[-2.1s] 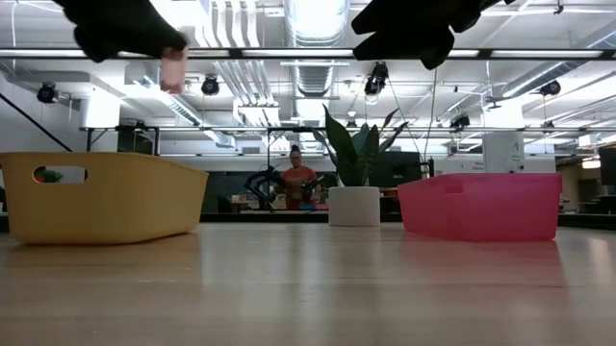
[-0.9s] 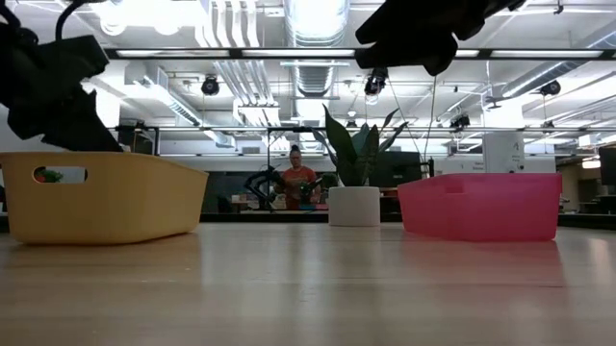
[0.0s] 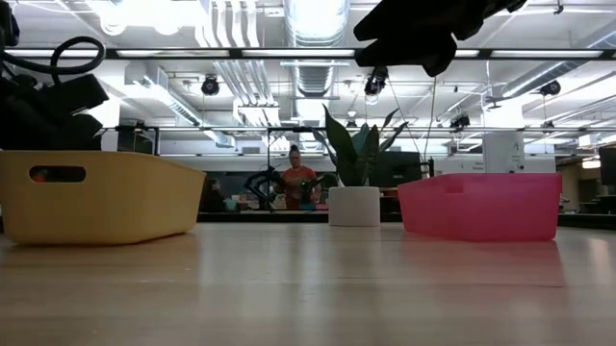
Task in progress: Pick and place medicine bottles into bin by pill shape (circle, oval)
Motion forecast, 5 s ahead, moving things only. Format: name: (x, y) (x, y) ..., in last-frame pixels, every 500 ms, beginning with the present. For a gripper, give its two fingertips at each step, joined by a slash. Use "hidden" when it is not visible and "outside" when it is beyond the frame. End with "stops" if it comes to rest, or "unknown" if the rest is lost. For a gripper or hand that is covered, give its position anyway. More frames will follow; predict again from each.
robot's left gripper: (120, 190)/(126, 191) (120, 188)/(126, 188) (120, 188)/(126, 188) (118, 191)/(124, 191) (117, 191)/(125, 192) (115, 184)/(128, 186) (143, 117)/(149, 117) (173, 28)/(168, 3) (76, 22)/outside outside outside
robot's right gripper: (355, 38)/(357, 63) (355, 39)/(357, 63) (355, 39)/(357, 63) (355, 39)/(357, 63) (355, 39)/(357, 63) (355, 39)/(357, 63) (355, 39)/(358, 64) (381, 76)/(382, 94) (394, 21)/(389, 42) (412, 5)/(403, 27) (411, 5)/(402, 26)

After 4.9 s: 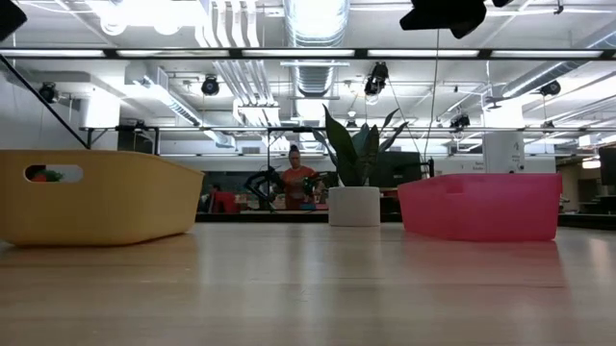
clear medicine bottle: hidden hidden hidden hidden hidden hidden hidden hidden (160, 41) (227, 59) (312, 40)
robot's left gripper: outside outside outside outside outside outside outside outside (25, 23)/outside (236, 42)/(239, 23) (296, 31)/(298, 17)
robot's right gripper: (411, 5)/(402, 26) (411, 5)/(402, 26) (411, 5)/(402, 26) (411, 5)/(402, 26) (411, 5)/(402, 26) (411, 5)/(402, 26) (411, 5)/(402, 26) (411, 5)/(402, 26) (411, 5)/(402, 26) outside/(396, 24) outside/(365, 10)

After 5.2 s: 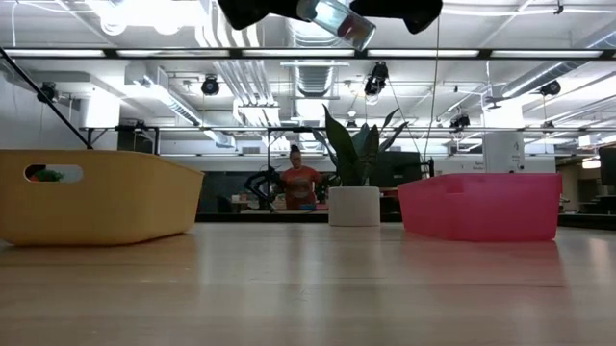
clear medicine bottle: (338, 19) (342, 14) (348, 3) (349, 5) (352, 5) (370, 7) (391, 5) (397, 0) hidden hidden hidden
robot's left gripper: (313, 16)/(315, 2) (317, 11)/outside outside outside outside outside outside outside outside outside outside
robot's right gripper: outside/(354, 11) outside/(342, 21) (352, 5)/(345, 25) (349, 10)/(346, 19) (350, 8)/(347, 17) (376, 33)/(374, 39) outside/(383, 6) outside outside stops

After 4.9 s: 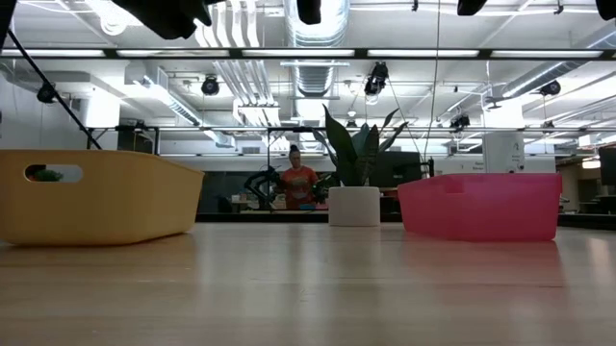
clear medicine bottle: hidden hidden hidden hidden hidden hidden hidden (398, 0) (392, 26) (391, 29) (394, 17)
robot's left gripper: outside outside outside outside outside outside outside outside (394, 20)/(401, 13) (393, 25)/(400, 19) (396, 5)/outside
robot's right gripper: outside outside outside outside outside outside outside outside outside/(416, 18) outside outside

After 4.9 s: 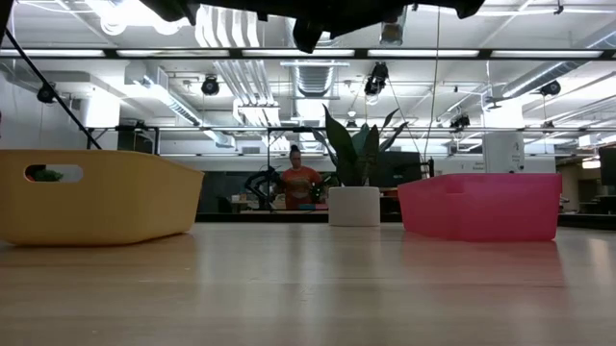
clear medicine bottle: (394, 17) (396, 13) (396, 13) (396, 12) (396, 16) (401, 15) (426, 68) (456, 136) (473, 177) (471, 185) (472, 194)
robot's left gripper: (396, 10)/(403, 2) (397, 3)/outside outside outside (393, 5)/outside (385, 24)/(400, 8) outside outside outside stops
robot's right gripper: outside outside outside outside outside outside (413, 36)/(415, 43) (449, 117)/(453, 121) (461, 153)/(465, 157) (464, 157)/(466, 159) (465, 165)/(467, 167)

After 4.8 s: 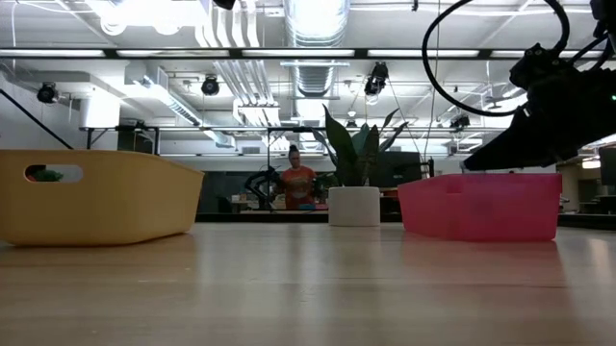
robot's left gripper: outside outside outside outside (181, 28)/(176, 17) (159, 59)/(155, 47) (158, 70)/(154, 59) (159, 68)/(154, 56) (160, 72)/(155, 61) stops
robot's right gripper: (465, 166)/(467, 167) (464, 165)/(468, 168) (446, 123)/(448, 130) (399, 59)/(397, 64) (385, 84)/(385, 86) (423, 88)/(421, 89) (453, 67)/(452, 68) (477, 61)/(474, 64) (480, 112)/(478, 115) stops

